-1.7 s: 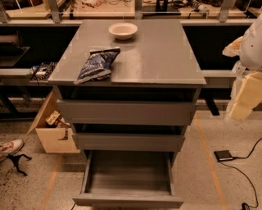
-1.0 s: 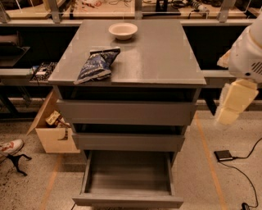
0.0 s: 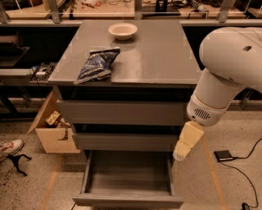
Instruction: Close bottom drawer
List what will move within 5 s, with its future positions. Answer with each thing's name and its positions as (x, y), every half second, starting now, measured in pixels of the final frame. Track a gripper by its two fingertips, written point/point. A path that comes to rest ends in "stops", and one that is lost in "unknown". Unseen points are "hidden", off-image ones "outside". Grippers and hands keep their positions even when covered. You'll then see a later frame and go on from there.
robot gripper: (179, 160)/(174, 156) (175, 166)/(171, 162) (171, 171)/(167, 167) (169, 183)/(166, 180) (172, 196)/(169, 192) (177, 205)/(174, 200) (177, 206)/(174, 202) (173, 208)/(170, 204) (164, 208)/(161, 208) (159, 208)/(156, 208) (155, 208)/(152, 208)

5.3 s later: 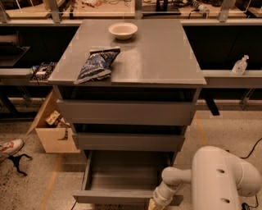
grey bottom drawer: (128, 177) (128, 175) (128, 171) (128, 171) (128, 171) (128, 166) (129, 160) (129, 156) (129, 152) (129, 150) (129, 150)
robot gripper: (151, 208)/(149, 208) (148, 208)/(146, 205) (143, 203)/(142, 199) (143, 202)/(142, 198) (142, 201)/(142, 196) (140, 190)/(139, 186) (138, 181)/(138, 177) (136, 174)/(135, 171) (134, 168)/(133, 164) (132, 164)/(131, 160) (131, 163)/(130, 159)

